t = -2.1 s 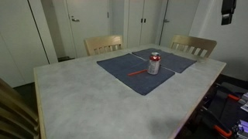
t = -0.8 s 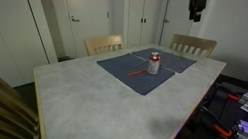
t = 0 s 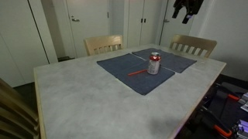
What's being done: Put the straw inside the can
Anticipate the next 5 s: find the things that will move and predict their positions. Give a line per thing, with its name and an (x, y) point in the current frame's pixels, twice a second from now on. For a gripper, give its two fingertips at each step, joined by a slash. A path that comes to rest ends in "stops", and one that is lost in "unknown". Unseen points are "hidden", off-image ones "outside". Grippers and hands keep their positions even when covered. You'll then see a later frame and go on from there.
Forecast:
gripper: (174, 18)/(183, 23) (169, 19)/(180, 25) (164, 19)/(176, 25) (150, 19)/(164, 26) (141, 31)/(157, 39) (138, 48)/(152, 55) (136, 51)/(150, 57) (137, 56)/(149, 63) (136, 60)/(147, 68) (134, 63)/(145, 71) (133, 65)/(144, 73)

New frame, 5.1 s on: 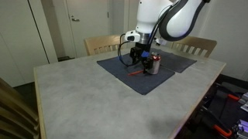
gripper: (134, 65)/(144, 73) (135, 68)/(144, 76) (135, 69)/(144, 77) (136, 68)/(144, 75) (135, 67)/(142, 74) (135, 69)/(142, 75) (136, 71)/(140, 75) stops

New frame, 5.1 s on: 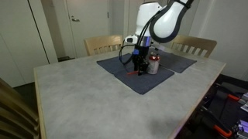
red straw: (138, 72) (138, 72) (138, 72) (138, 72) (138, 72) (138, 72) (139, 73) (140, 73) (140, 72) (139, 67) (140, 59)
gripper: (135, 71)/(139, 75) (134, 69)/(137, 71) (134, 69)/(138, 72) (136, 71)/(138, 72) (137, 71)/(137, 72) (136, 70)/(140, 74) (137, 72)/(140, 75) (138, 73)/(139, 74) (137, 72)/(138, 73) (136, 67)/(137, 67) (135, 61)/(136, 62)

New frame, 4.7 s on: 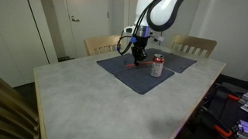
red straw: (139, 64) (140, 55) (147, 40) (153, 34) (158, 28) (163, 25) (162, 23) (159, 24) (156, 29) (154, 33) (152, 35)
gripper: (136, 64)/(136, 65) (135, 55)/(136, 56) (141, 41)/(142, 42) (149, 30)/(149, 31) (151, 22)/(152, 22) (159, 20)/(159, 21) (157, 16)/(157, 17) (157, 14)/(157, 14) (155, 22)/(155, 22) (151, 27)/(151, 27) (149, 30)/(149, 30)

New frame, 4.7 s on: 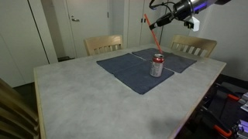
red straw: (153, 34) (150, 35) (148, 32) (147, 33) (147, 34) (147, 33) (151, 35) stops
gripper: (151, 28)/(151, 28) (148, 30)/(148, 30) (146, 26)/(146, 26) (144, 27)/(144, 27) (143, 28)/(143, 28) (143, 26)/(143, 26) (147, 30)/(147, 30) stops

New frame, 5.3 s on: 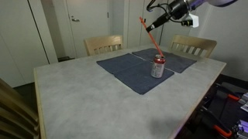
gripper: (147, 30)/(147, 31) (148, 32)/(148, 32) (148, 34)/(148, 34) stops

